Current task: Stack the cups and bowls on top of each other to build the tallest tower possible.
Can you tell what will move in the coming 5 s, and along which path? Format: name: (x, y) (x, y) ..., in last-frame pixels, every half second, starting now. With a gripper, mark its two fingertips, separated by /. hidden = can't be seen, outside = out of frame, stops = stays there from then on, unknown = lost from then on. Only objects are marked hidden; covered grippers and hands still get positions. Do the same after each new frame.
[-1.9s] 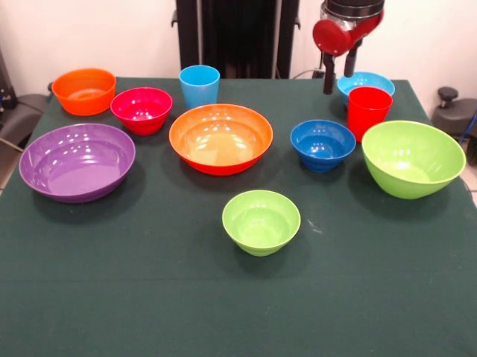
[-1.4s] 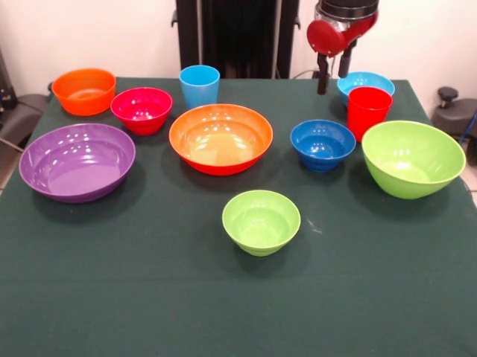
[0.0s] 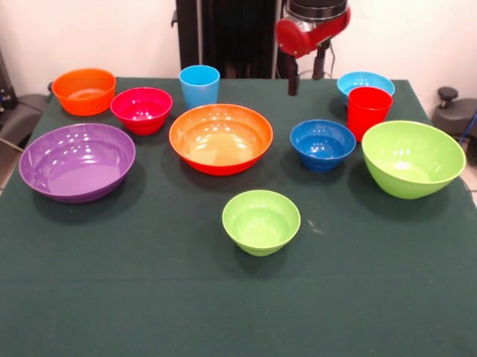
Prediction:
gripper: (317, 80)/(300, 91) (307, 76)/(289, 88) (293, 71)/(274, 83) (282, 59)/(264, 71) (277, 45)/(263, 59) (297, 43)/(285, 58) (322, 41)/(313, 56) (330, 42)/(322, 58) (356, 46)/(350, 62) (361, 50)/(355, 66) (356, 54)/(350, 70)

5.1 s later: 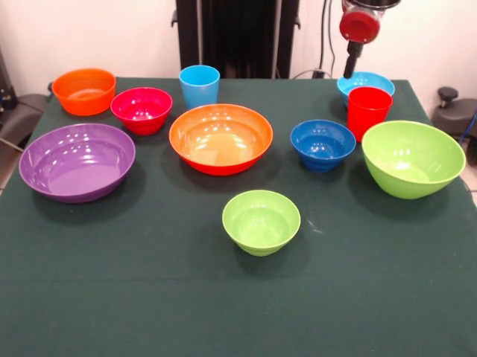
gripper: (360, 59)/(354, 74) (391, 74)/(382, 88) (385, 86)/(368, 96) (367, 95)/(344, 101) (357, 107)/(334, 112) (359, 117)/(337, 123) (365, 122)/(342, 128) (388, 127)/(365, 134) (400, 136)/(380, 144) (398, 138)/(378, 146) (397, 138)/(377, 146)

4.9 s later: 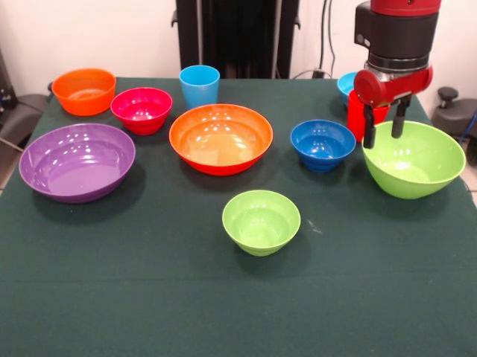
gripper: (397, 138)/(377, 146) (397, 137)/(376, 145) (397, 137)/(376, 145) (396, 137)/(375, 145) (395, 137)/(374, 144) (379, 137)/(360, 143) (367, 136)/(349, 142) (358, 136)/(340, 142) stops

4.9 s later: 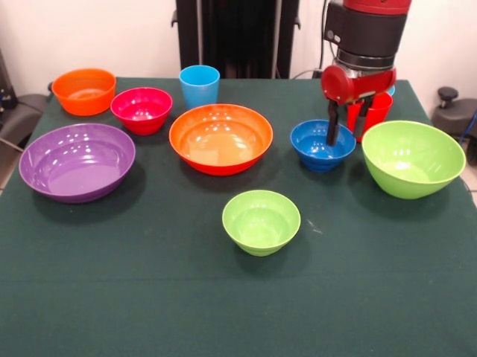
gripper: (357, 138)/(338, 144) (360, 141)/(340, 147) (381, 139)/(360, 147) (394, 136)/(374, 144) (402, 133)/(384, 141) (399, 134)/(380, 141) (391, 134)/(372, 141) (388, 133)/(369, 140) (384, 135)/(367, 142) (371, 140)/(354, 147) (358, 143)/(341, 151)

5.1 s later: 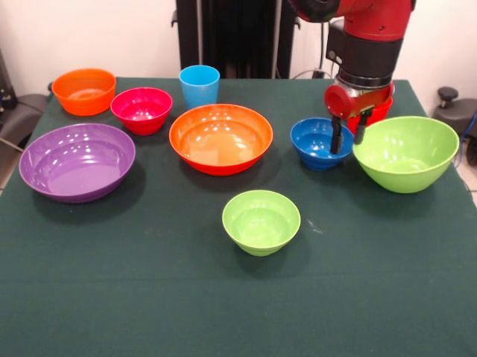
large green bowl: (406, 153) (407, 152) (407, 152) (406, 152) (406, 152) (406, 152) (406, 152) (405, 152) (401, 152) (380, 140) (361, 135)
dark blue bowl: (323, 143) (321, 143) (321, 143) (321, 143) (321, 143) (321, 143) (321, 143) (321, 143) (320, 143) (309, 142) (306, 142)
gripper: (358, 145)/(341, 152) (362, 149)/(346, 156) (364, 148)/(347, 155) (369, 151)/(353, 158) (366, 152)/(349, 160) (366, 154)/(349, 162) (367, 160)/(362, 162) (368, 162)/(368, 162) (367, 158)/(367, 158) (351, 131)/(351, 131) (338, 123)/(338, 123)

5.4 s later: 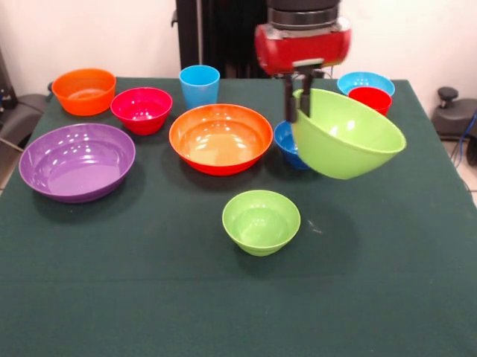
large green bowl: (347, 133) (322, 131) (309, 131) (322, 130) (316, 134) (297, 132) (286, 128) (283, 129) (282, 133) (284, 140) (285, 141)
gripper: (309, 121)/(309, 121) (254, 119)/(254, 119) (255, 118)/(255, 118) (272, 116)/(272, 116) (267, 121)/(267, 121) (248, 123)/(248, 123) (237, 118)/(237, 118) (234, 115)/(234, 115) (234, 122)/(234, 122) (239, 132)/(239, 132) (239, 132)/(239, 132)

